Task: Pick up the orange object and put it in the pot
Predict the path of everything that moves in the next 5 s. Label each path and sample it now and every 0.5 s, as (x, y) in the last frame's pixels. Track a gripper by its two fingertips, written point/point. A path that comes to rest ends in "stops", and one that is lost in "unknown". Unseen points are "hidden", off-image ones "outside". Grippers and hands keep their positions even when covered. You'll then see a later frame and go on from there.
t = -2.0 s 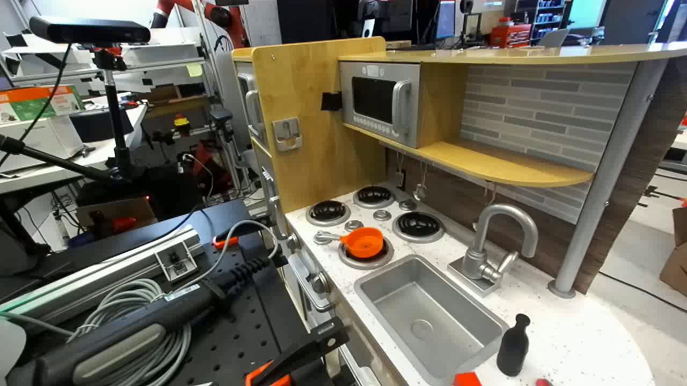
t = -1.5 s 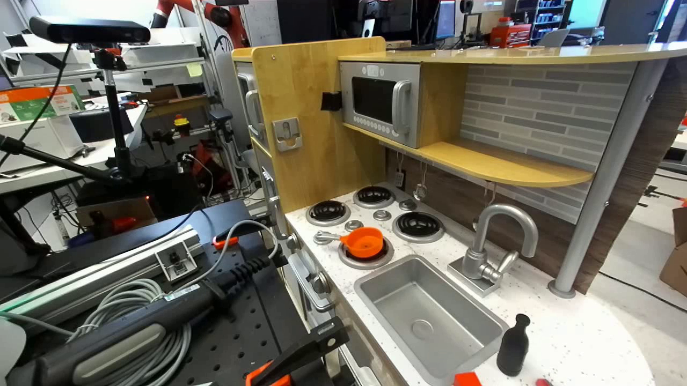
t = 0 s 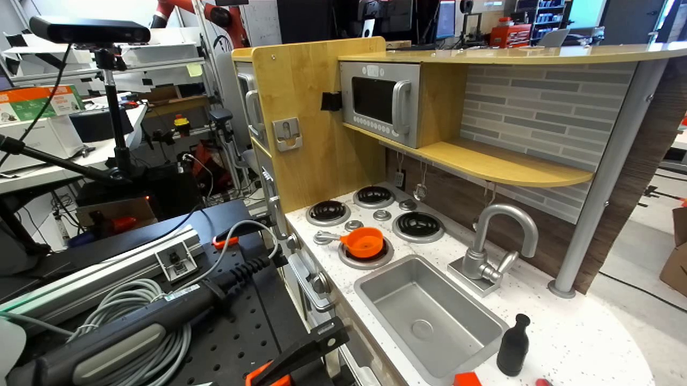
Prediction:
gripper: outside outside (361, 65)/(323, 63) (436, 233)/(385, 187) (476, 332)/(418, 272) (504, 384)/(439, 320) outside/(439, 340) outside/(440, 374) outside/(447, 370) outside/(441, 372) outside/(441, 370)

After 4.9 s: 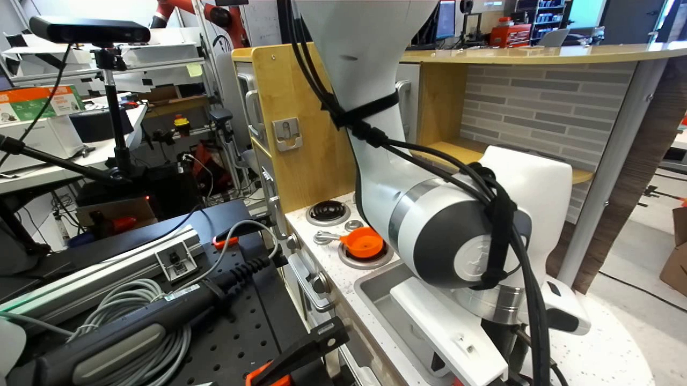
orange block: (467, 384) (467, 384) (456, 369) (422, 328) (379, 278) (351, 251) (341, 242) (352, 235) (358, 241) (364, 238) (366, 236)
gripper: outside/(439, 372) outside/(450, 375) outside/(453, 376) (438, 335)/(421, 324) (393, 284)/(377, 277) (358, 259)/(346, 252) (345, 252)/(336, 246) (361, 241)/(353, 235) (366, 247)/(358, 241) (373, 244)/(364, 239) (375, 240)/(360, 232)

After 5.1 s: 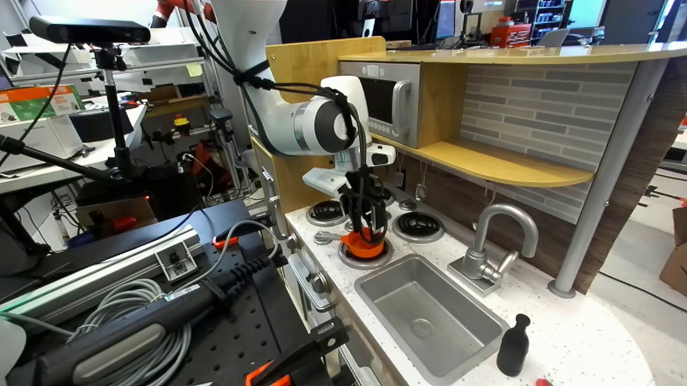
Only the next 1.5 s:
gripper: (376, 240)/(359, 231) (379, 239)/(356, 227) (367, 247)/(345, 233) (368, 223)/(344, 210)

